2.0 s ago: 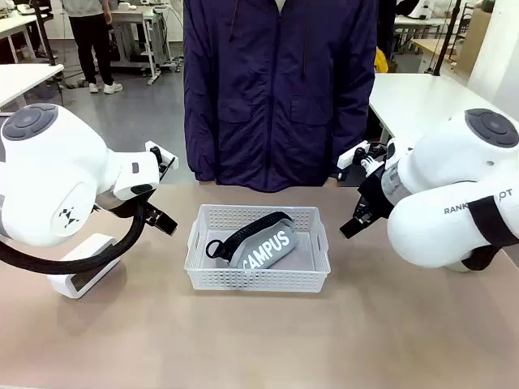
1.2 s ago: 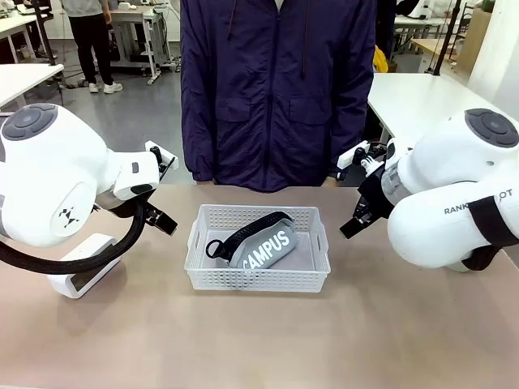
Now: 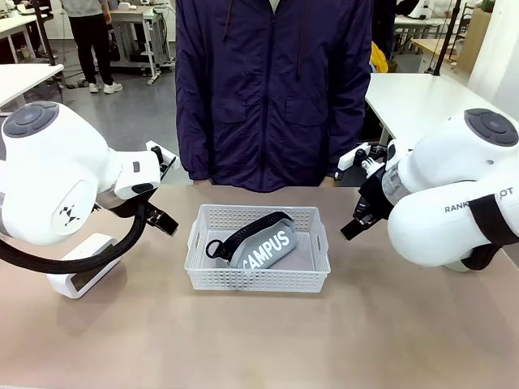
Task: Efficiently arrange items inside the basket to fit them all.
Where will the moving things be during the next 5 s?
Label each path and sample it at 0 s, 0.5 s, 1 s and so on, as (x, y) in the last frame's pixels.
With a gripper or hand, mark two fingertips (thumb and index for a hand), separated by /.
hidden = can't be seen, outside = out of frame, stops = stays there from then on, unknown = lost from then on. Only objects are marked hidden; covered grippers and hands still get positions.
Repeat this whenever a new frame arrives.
gray CAMPUS pencil case: (256, 241) (256, 241) (256, 241) (256, 241) (265, 234) (279, 234) (293, 241) stops
hand on the left: (210, 191)/(203, 201) (211, 190)/(204, 200) (220, 171)/(217, 182) (248, 218)/(216, 235) (267, 218)/(238, 238) (276, 203)/(260, 221) (283, 201)/(274, 212) (228, 177)/(227, 185) (191, 191)/(185, 201) (181, 193)/(175, 203) (187, 192)/(180, 203)
hand on the right: (319, 190)/(324, 200) (319, 189)/(324, 199) (311, 175)/(315, 185) (278, 216)/(287, 227) (271, 215)/(282, 226) (279, 197)/(292, 209) (285, 185)/(303, 202) (298, 171)/(298, 178) (302, 186)/(308, 196) (296, 186)/(304, 195) (298, 186)/(305, 196)
robot's left gripper: (173, 232)/(145, 215) (168, 239)/(140, 226) (111, 169)/(93, 188) outside outside outside outside outside outside (47, 183)/(24, 207) (67, 219)/(36, 213)
robot's right gripper: (371, 217)/(344, 235) (377, 229)/(350, 240) (439, 211)/(425, 191) outside outside outside outside outside outside stops

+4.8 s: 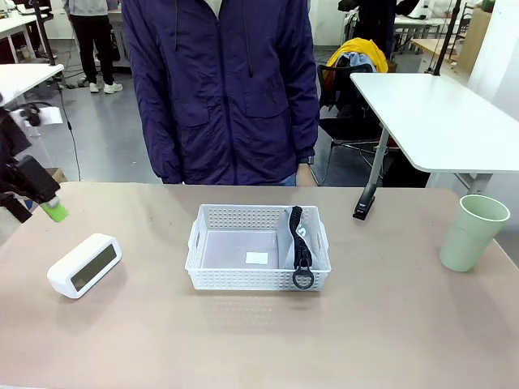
hand on the left: (183, 193)/(177, 203) (192, 191)/(186, 201) (204, 189)/(197, 199) (216, 187)/(209, 198) (219, 187)/(212, 197) (220, 188)/(214, 198) stops
hand on the right: (296, 186)/(303, 195) (301, 186)/(306, 196) (307, 186)/(311, 196) (313, 187)/(318, 197) (316, 187)/(321, 198) (319, 188)/(324, 198) stops
robot's left gripper: (61, 216)/(29, 219) (73, 217)/(42, 210) (78, 208)/(34, 205) (83, 229)/(41, 225) (94, 247)/(54, 243) (95, 244)/(63, 232) (93, 249)/(67, 233) (101, 265)/(76, 249) (103, 276)/(78, 261) (99, 277)/(83, 268) (95, 278)/(81, 270)

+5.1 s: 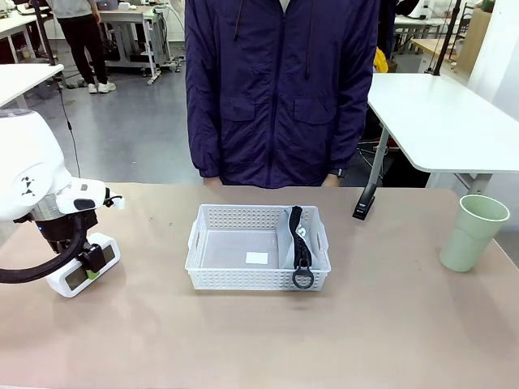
white digital clock: (83, 265) (78, 260) (61, 225) (44, 190) (56, 167) (157, 172) (241, 204) (244, 208) (247, 211) (248, 220) (241, 241)
robot's left gripper: (95, 278)/(81, 269) (93, 274)/(77, 267) (63, 214)/(42, 211) (49, 179)/(27, 179) (61, 179)/(39, 178) (181, 187)/(161, 181) (261, 226)/(246, 216) (261, 231)/(248, 220) (265, 231)/(252, 220) (257, 231)/(244, 220) (251, 252)/(238, 242)

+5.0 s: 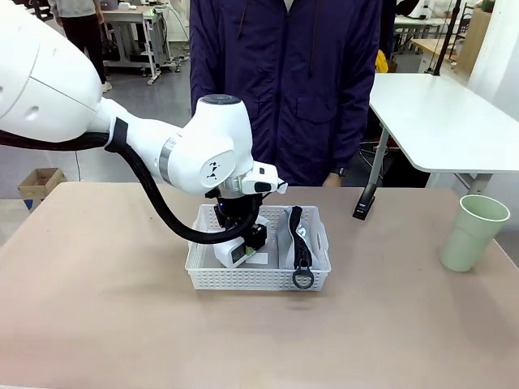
white digital clock: (241, 241) (240, 241) (239, 241) (239, 241) (239, 241) (239, 241) (239, 241) (254, 242) (270, 243) stops
hand on the left: outside outside outside outside (223, 188)/(217, 199) (224, 184)/(218, 193) (227, 205)/(209, 227) (248, 227)/(230, 254) (261, 226)/(250, 254) (242, 191)/(233, 208) (209, 182)/(202, 192)
hand on the right: (323, 188)/(327, 199) (323, 188)/(327, 199) (324, 188)/(328, 199) (323, 188)/(327, 199) (321, 188)/(325, 198) (314, 185)/(319, 194) (266, 186)/(267, 205) (248, 189)/(253, 219) (253, 190)/(261, 221) (273, 182)/(278, 198) (293, 182)/(297, 191)
robot's left gripper: (251, 252)/(238, 242) (252, 256)/(231, 240) (250, 258)/(227, 240) (250, 248)/(227, 231) (237, 192)/(213, 181) (121, 186)/(110, 197) outside/(7, 244) outside outside stops

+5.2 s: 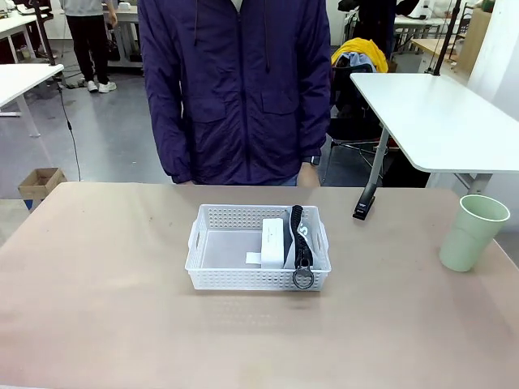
hand on the left: (196, 190)/(190, 200) outside outside outside (214, 193)/(208, 203) stops
hand on the right: (297, 186)/(302, 195) (300, 187)/(306, 198) (302, 188)/(307, 199) (308, 188)/(313, 199) (316, 189)/(321, 199) stops
robot's right gripper: outside outside/(495, 155) (476, 158)/(430, 154) (469, 156)/(423, 153) (439, 162)/(394, 155) (410, 172)/(371, 164) (393, 190)/(358, 182) (386, 200)/(353, 195) (386, 199)/(353, 191) (380, 200)/(349, 188) (379, 206)/(349, 194)

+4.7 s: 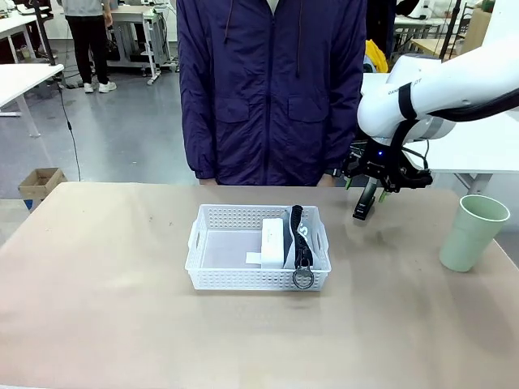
black stapler: (365, 202) (365, 202) (365, 202) (365, 202) (365, 202) (368, 200) (378, 182) (393, 194) (407, 206) (416, 215) (405, 212)
robot's right gripper: (379, 202)/(349, 189) (379, 209)/(349, 197) (379, 212)/(349, 201) (375, 213)/(354, 206) (372, 214)/(360, 210) (372, 214)/(360, 210) (381, 196)/(368, 193) (409, 187)/(392, 188) (420, 212)/(411, 220) (426, 225)/(428, 235) (418, 222)/(419, 232)

